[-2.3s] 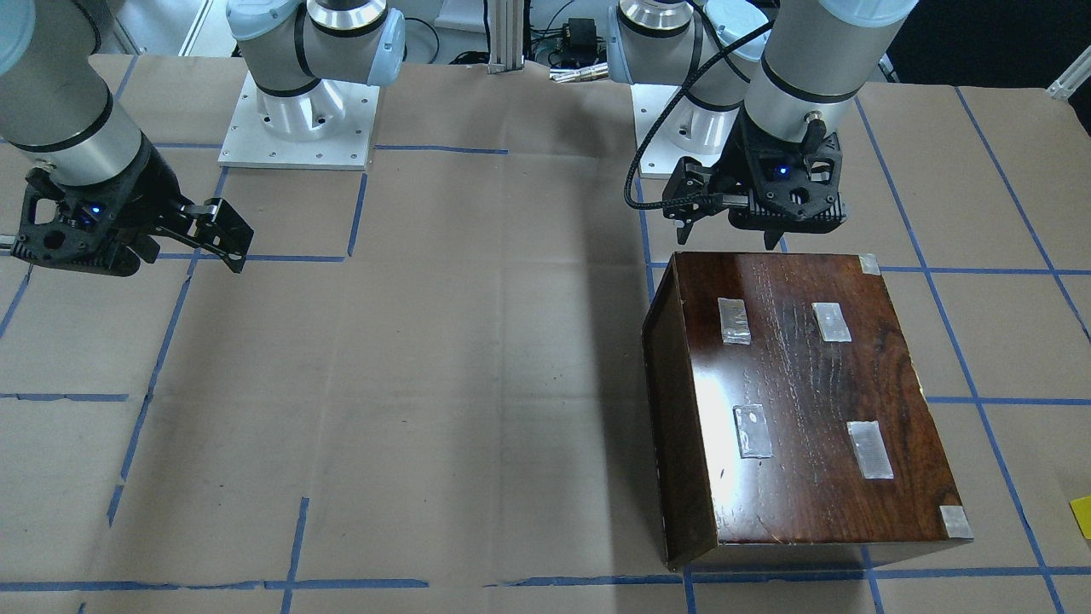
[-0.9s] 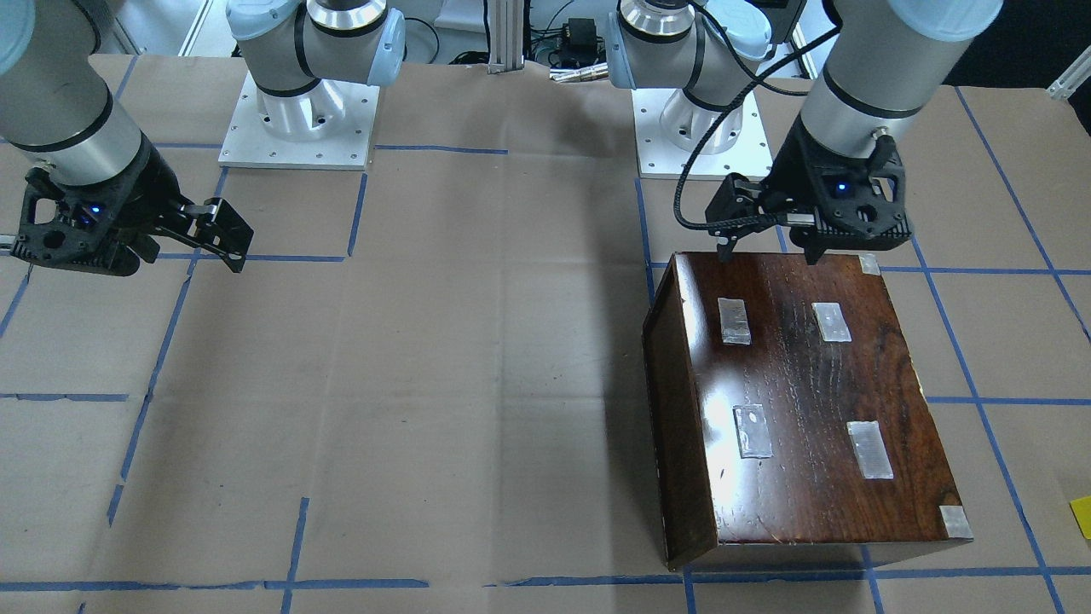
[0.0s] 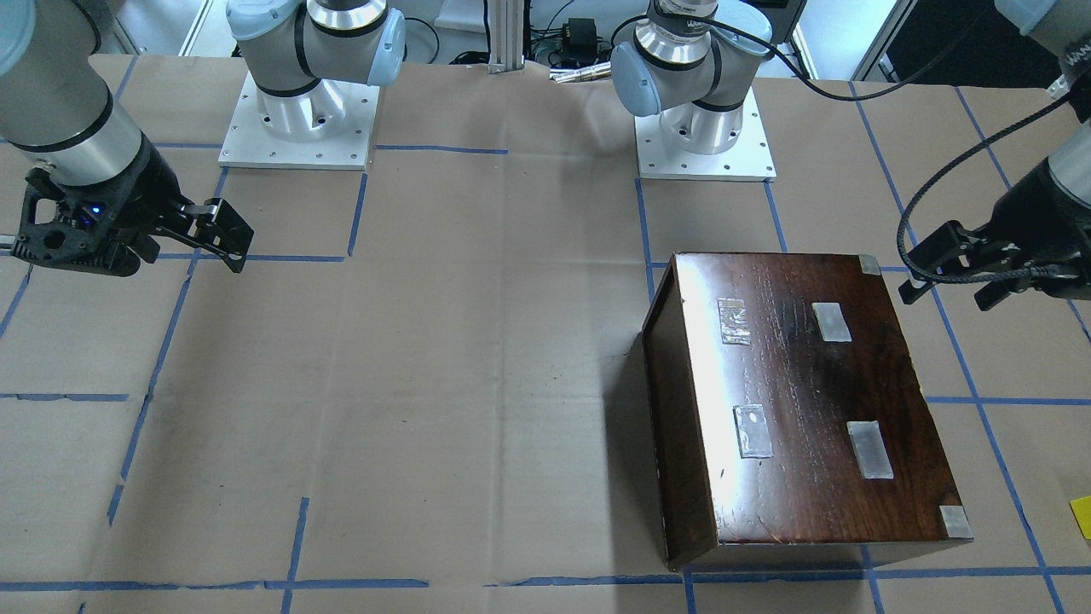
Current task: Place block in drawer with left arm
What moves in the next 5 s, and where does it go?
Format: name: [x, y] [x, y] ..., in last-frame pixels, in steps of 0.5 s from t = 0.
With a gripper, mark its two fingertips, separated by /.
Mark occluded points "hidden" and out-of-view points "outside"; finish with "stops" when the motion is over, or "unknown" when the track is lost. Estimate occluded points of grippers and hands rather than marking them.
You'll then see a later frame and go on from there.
light wooden drawer: hidden hidden hidden hidden hidden hidden hidden [842, 404] [854, 404] [876, 404] [894, 404]
robot's left gripper: [975, 306]/[905, 300] [1028, 343]/[968, 338] [1008, 350]/[957, 346] [978, 360]/[931, 357] [957, 371]/[913, 368] [944, 382]/[901, 380] [936, 388]/[894, 385] [948, 397]/[905, 394] [966, 399]/[923, 397] [992, 396]/[951, 395] [1012, 392]/[972, 391]

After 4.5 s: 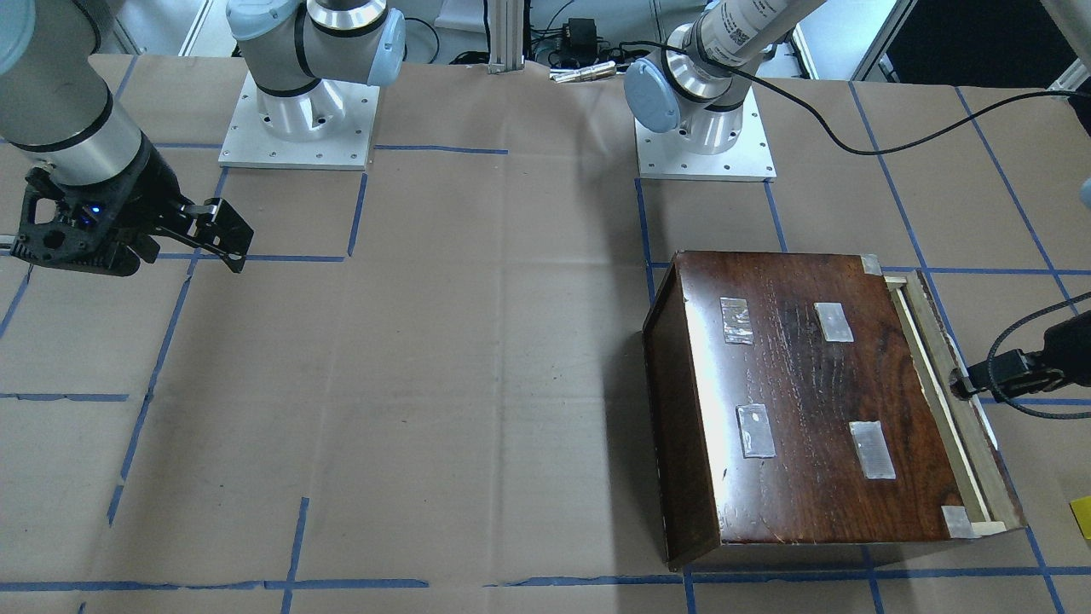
light wooden drawer: [875, 404] [892, 404] [908, 404] [918, 405] [929, 406] stops
yellow block: [1086, 517] [1086, 517] [1086, 517] [1086, 517] [1086, 517] [1086, 517] [1086, 517] [1086, 517] [1086, 517] [1086, 512] [1087, 450]
robot's left gripper: [990, 396]/[950, 395] [1011, 393]/[971, 392] [1030, 389]/[988, 389] [1086, 383]/[1039, 385] outside/[1077, 392] outside outside outside outside/[1087, 517] outside outside

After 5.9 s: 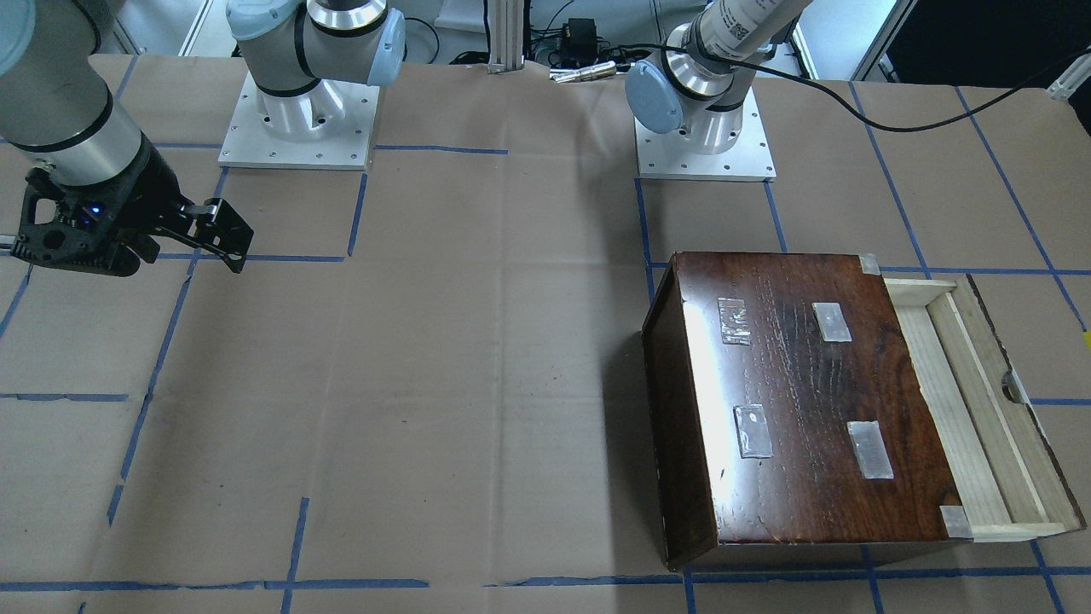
yellow block: [1089, 338] [1043, 341] [997, 345] [955, 348] [941, 350] [932, 351] stops
robot's left gripper: outside [1040, 321]/[1000, 322] [980, 327]/[941, 329] [968, 352]/[931, 354] [955, 358]/[919, 360] [988, 351]/[925, 355] [1013, 311]/[944, 318] [941, 280]/[870, 292] [809, 253]/[734, 261] [755, 226]/[681, 226] [760, 228]/[685, 227]

